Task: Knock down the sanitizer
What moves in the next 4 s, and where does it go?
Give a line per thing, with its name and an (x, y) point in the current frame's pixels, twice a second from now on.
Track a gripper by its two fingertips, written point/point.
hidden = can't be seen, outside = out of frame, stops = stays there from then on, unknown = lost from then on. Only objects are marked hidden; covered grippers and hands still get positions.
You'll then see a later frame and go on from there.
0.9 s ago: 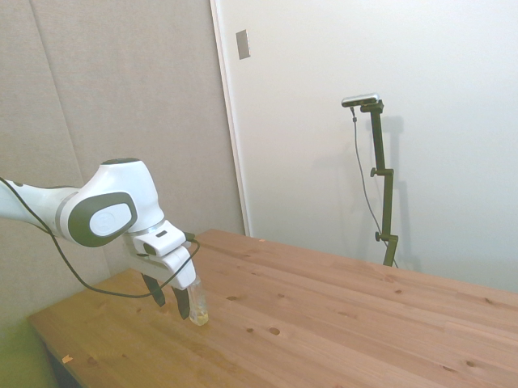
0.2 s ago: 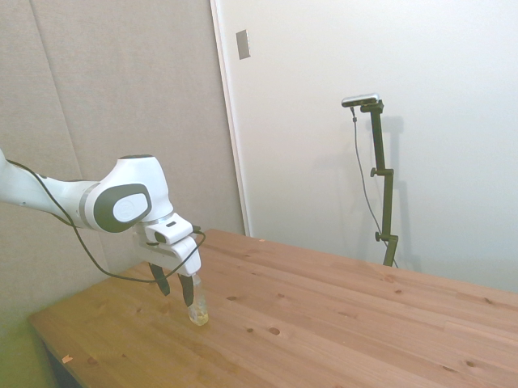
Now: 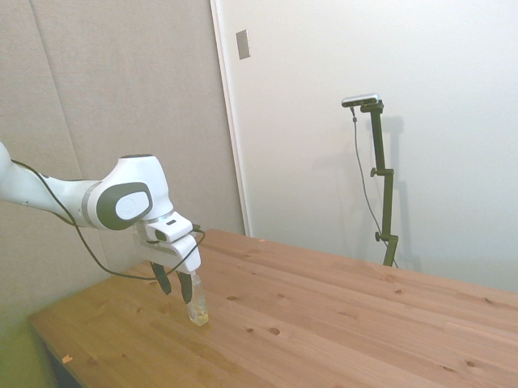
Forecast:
clear sanitizer spray bottle: (196, 300) (196, 300) (196, 300) (222, 298) (232, 297) stops
gripper: (188, 298)/(169, 289) (183, 296)/(171, 291) (180, 295)/(176, 293) (200, 282)/(200, 282) (232, 270)/(232, 270) (218, 276)/(218, 276) (186, 293)/(186, 293) (176, 306)/(175, 306) (177, 311)/(169, 306)

